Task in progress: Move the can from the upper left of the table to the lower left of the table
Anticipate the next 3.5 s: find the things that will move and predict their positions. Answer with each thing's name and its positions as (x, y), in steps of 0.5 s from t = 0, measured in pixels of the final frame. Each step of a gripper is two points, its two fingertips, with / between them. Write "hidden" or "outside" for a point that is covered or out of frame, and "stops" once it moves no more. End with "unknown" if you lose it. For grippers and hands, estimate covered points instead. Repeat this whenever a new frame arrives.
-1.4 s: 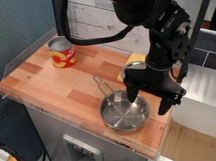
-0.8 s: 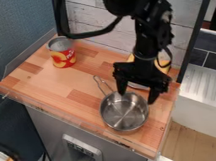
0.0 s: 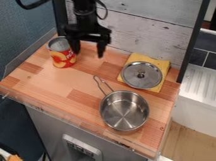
red can of sliced peaches: (62, 52) (62, 52) (62, 52) (63, 51) (68, 48) (59, 62) (49, 77) (41, 90)
black robot gripper: (77, 54)/(100, 57) (69, 43)/(90, 46) (65, 37)/(84, 39) (64, 38)/(83, 41) (63, 42)/(81, 46) (62, 53)/(82, 58) (57, 68)/(79, 73) (52, 80)/(77, 86)

